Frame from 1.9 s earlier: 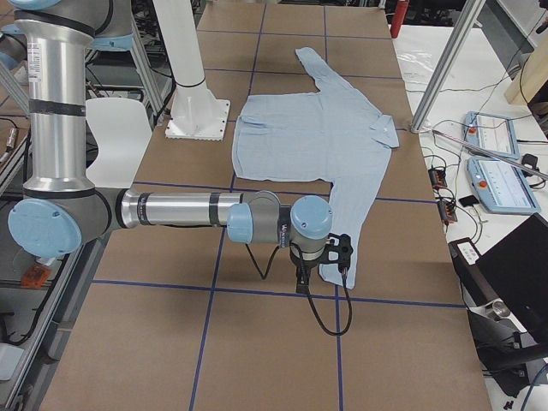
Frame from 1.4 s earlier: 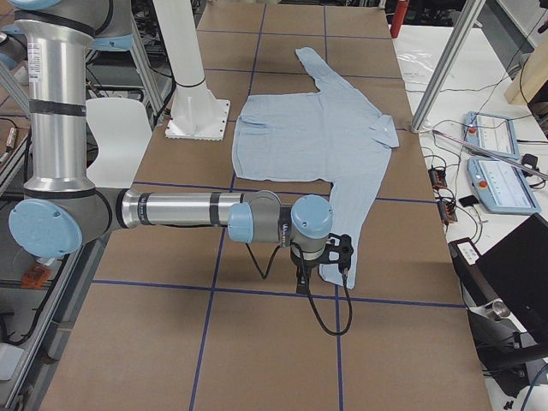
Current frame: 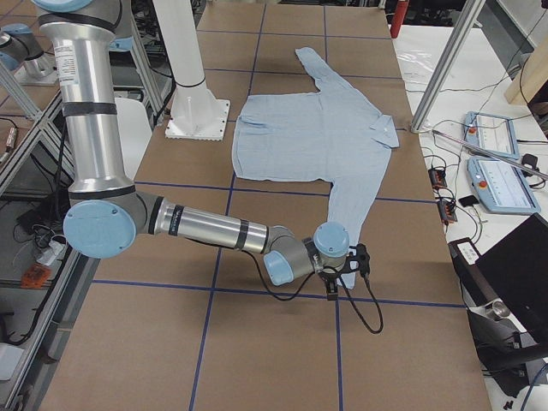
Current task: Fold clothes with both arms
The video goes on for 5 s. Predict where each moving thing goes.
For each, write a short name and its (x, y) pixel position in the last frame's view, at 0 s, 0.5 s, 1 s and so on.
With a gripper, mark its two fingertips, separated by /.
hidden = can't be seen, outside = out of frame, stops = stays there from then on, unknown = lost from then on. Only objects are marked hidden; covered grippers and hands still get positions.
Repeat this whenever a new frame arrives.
light blue long-sleeved shirt: (323, 147) (323, 147) (323, 147) (323, 147) (323, 147) (322, 146) (322, 143) (319, 138) (317, 132) stops
robot's right gripper: (326, 267)/(330, 295) (329, 257)/(333, 283) (326, 261)/(329, 285) (327, 267)/(330, 287) (327, 274)/(328, 283) (331, 271)/(331, 272) (345, 224)/(345, 224) (360, 156)/(360, 156) (353, 105)/(353, 105) (344, 89)/(344, 89) (337, 91)/(337, 91)

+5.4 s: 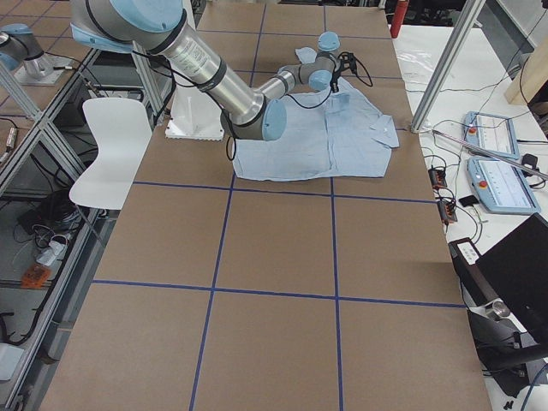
robot's left gripper: (327, 0)/(321, 7) (328, 1)/(322, 7) (329, 4)/(325, 11) (317, 23)/(315, 28) (309, 40)/(309, 45) (308, 45)/(309, 50) (306, 48)/(306, 53) stops
robot's right gripper: (334, 91)/(335, 92) (328, 81)/(331, 91) (328, 81)/(331, 96) (331, 99)/(334, 114) (331, 113)/(337, 128) (330, 119)/(336, 134) stops

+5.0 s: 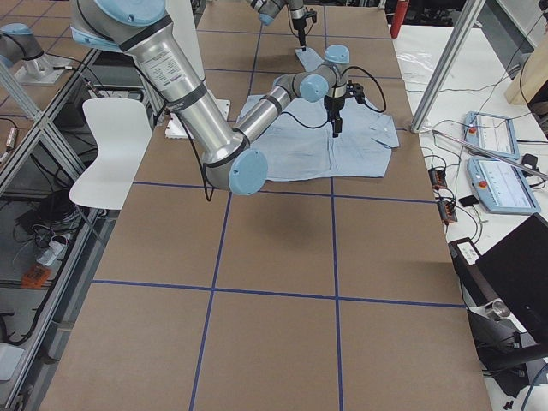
robot's left gripper: (305, 48)/(305, 52) (305, 49)/(305, 52) (305, 50)/(305, 51) (308, 49)/(308, 49) (324, 49)/(324, 49) (336, 54)/(336, 54) (349, 62)/(349, 62) (347, 73)/(347, 73) (343, 106)/(343, 106) (344, 116)/(344, 116) (334, 125)/(335, 125)
robot's right gripper: (330, 122)/(335, 137) (329, 124)/(335, 138) (329, 125)/(335, 139) (323, 131)/(328, 147) (317, 148)/(321, 165) (315, 161)/(319, 178) (314, 167)/(318, 184) stops

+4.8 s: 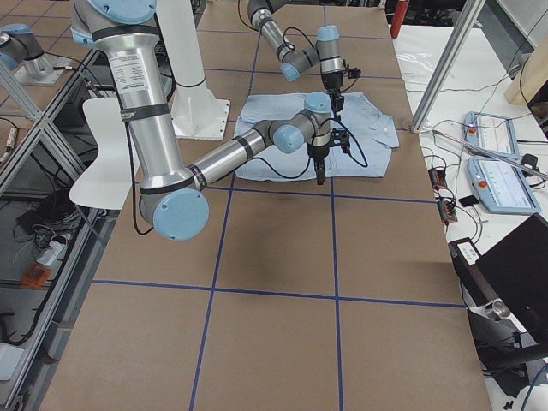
robot's left gripper: (339, 121)/(340, 121) (329, 124)/(333, 125) (327, 113)/(332, 113) (313, 84)/(317, 85) (301, 65)/(303, 68) (300, 63)/(302, 66) (300, 63)/(302, 66) (300, 63)/(302, 65) (300, 63)/(302, 66) (298, 65)/(300, 68) (272, 76)/(274, 83)
robot's right gripper: (317, 167)/(320, 184) (316, 164)/(320, 182) (313, 159)/(315, 178) (288, 152)/(288, 170) (264, 154)/(262, 171) (256, 164)/(254, 179) (249, 170)/(248, 181) (248, 173)/(246, 183) (247, 177)/(246, 182) (247, 177)/(247, 177) (248, 168)/(248, 168)

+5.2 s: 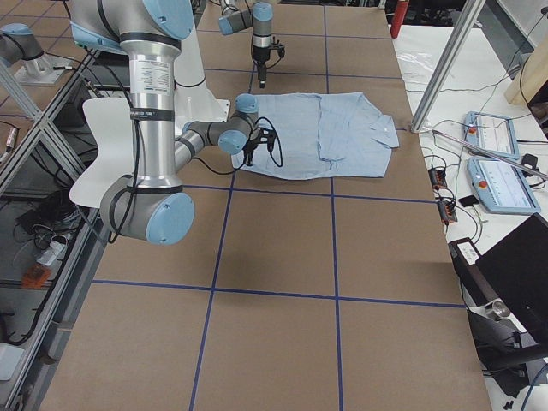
light blue long-sleeved shirt: (314, 137) (315, 137) (315, 137) (315, 137) (316, 137) (316, 137) (318, 137) (321, 136) (323, 136) (325, 136) (329, 135)
robot's left gripper: (260, 82)/(262, 89) (253, 88)/(254, 97) (252, 92)/(254, 100) (253, 95)/(254, 101) (253, 98)/(254, 102) (254, 99)/(254, 99) (259, 94)/(259, 94) (265, 91)/(265, 91) (267, 89)/(267, 89) (272, 86)/(272, 86) (274, 84)/(274, 84)
robot's right gripper: (250, 165)/(250, 165) (254, 165)/(254, 165) (255, 164)/(255, 164) (255, 164)/(255, 165) (256, 165)/(256, 165) (259, 164)/(259, 164) (266, 158)/(266, 159) (273, 159)/(273, 159) (273, 161)/(273, 161) (275, 158)/(275, 158) (276, 152)/(276, 152)

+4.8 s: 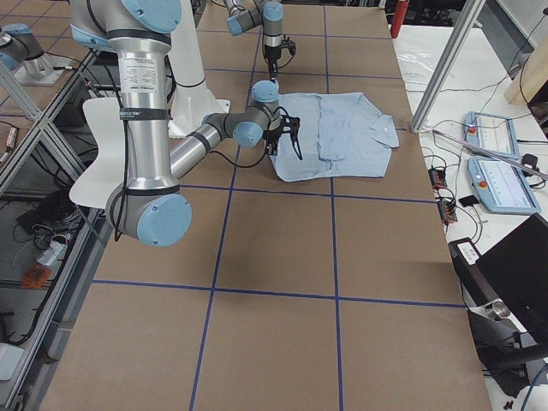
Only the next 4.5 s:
light blue long-sleeved shirt: (326, 135) (333, 134) (338, 133) (343, 132) (348, 132) (349, 134) stops
robot's left gripper: (273, 84)/(273, 84) (282, 78)/(282, 78) (303, 67)/(303, 67) (320, 67)/(320, 67) (338, 73)/(338, 73) (353, 79)/(353, 79) (355, 81)/(356, 82) (353, 77)/(360, 82) stops
robot's right gripper: (275, 154)/(275, 154) (289, 150)/(289, 150) (320, 144)/(320, 145) (348, 141)/(348, 141) (364, 145)/(364, 145) (372, 152)/(372, 152) (373, 153)/(373, 154) (371, 154)/(368, 168) (351, 156)/(349, 174) (338, 165)/(336, 180)

